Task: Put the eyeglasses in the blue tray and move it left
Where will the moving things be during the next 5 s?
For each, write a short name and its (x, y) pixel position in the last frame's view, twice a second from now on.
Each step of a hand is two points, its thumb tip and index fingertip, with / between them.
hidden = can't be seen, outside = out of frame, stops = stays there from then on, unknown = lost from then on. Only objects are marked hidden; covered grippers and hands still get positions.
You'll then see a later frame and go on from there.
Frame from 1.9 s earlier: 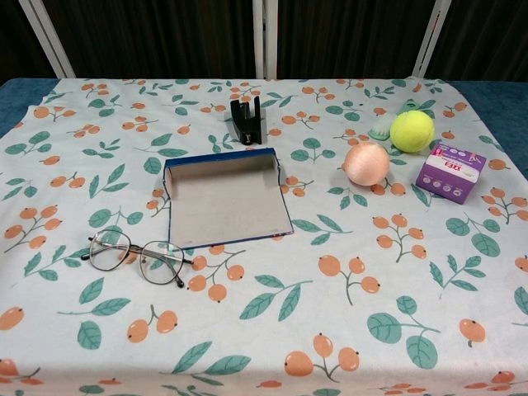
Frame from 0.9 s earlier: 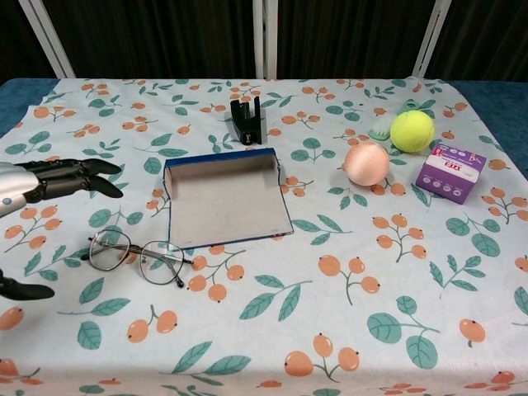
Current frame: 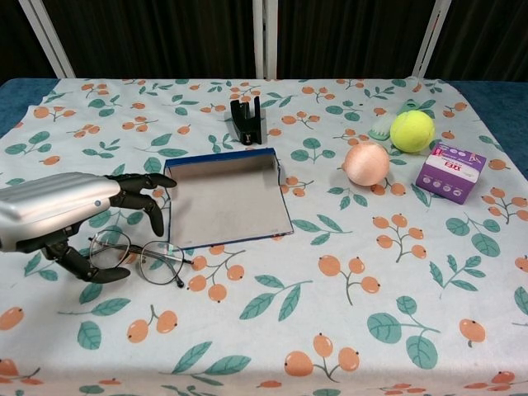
thin-framed eyeglasses: (137, 257) (137, 257) (139, 255) (154, 230) (213, 210) (233, 188) (225, 173) (216, 165) (221, 172) stops
five-fingered robot hand: (129, 272)/(159, 234) (135, 257)/(147, 242) (140, 247)/(144, 243) (153, 223)/(155, 219) (213, 203)/(214, 199) (234, 183)/(235, 179) (226, 168)/(228, 162) (217, 160)/(222, 152) (216, 161)/(225, 159) (214, 155)/(236, 121) (221, 168)/(246, 137)

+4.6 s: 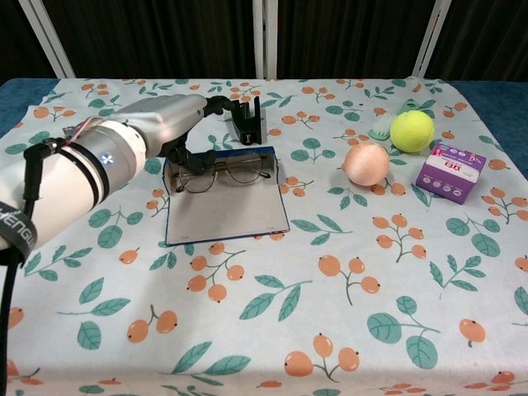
thin-framed eyeglasses: (222, 173) (222, 173) (222, 176) (222, 177) (222, 177) (224, 177) (224, 173) (223, 169) (223, 174) (196, 185) (124, 190)
blue tray with folding lid: (224, 196) (224, 196) (224, 196) (224, 196) (224, 196) (224, 195) (222, 186) (220, 176) (221, 180) (191, 184) (116, 183)
five-fingered robot hand: (214, 153)/(238, 111) (222, 170)/(248, 142) (226, 177)/(248, 148) (218, 204)/(243, 158) (209, 242)/(235, 183) (209, 247)/(232, 202) (205, 229)/(225, 201) (200, 205)/(214, 192) (205, 188)/(212, 177) (165, 170)/(174, 170) (84, 156)/(97, 163)

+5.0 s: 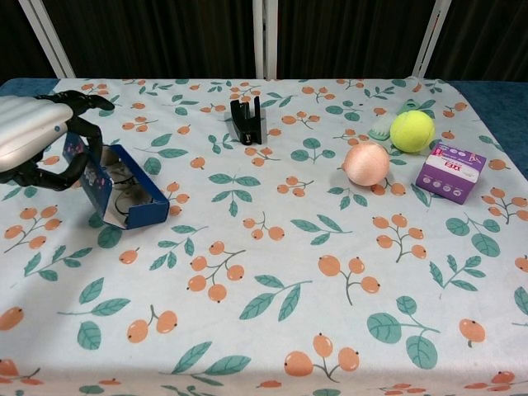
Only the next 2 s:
blue tray with folding lid: (116, 183) (112, 191) (116, 194) (124, 193) (127, 192)
five-fingered robot hand: (84, 156)/(97, 163) (105, 154)/(111, 167) (121, 153)/(125, 168) (137, 160)/(157, 134) (137, 161)/(164, 94)

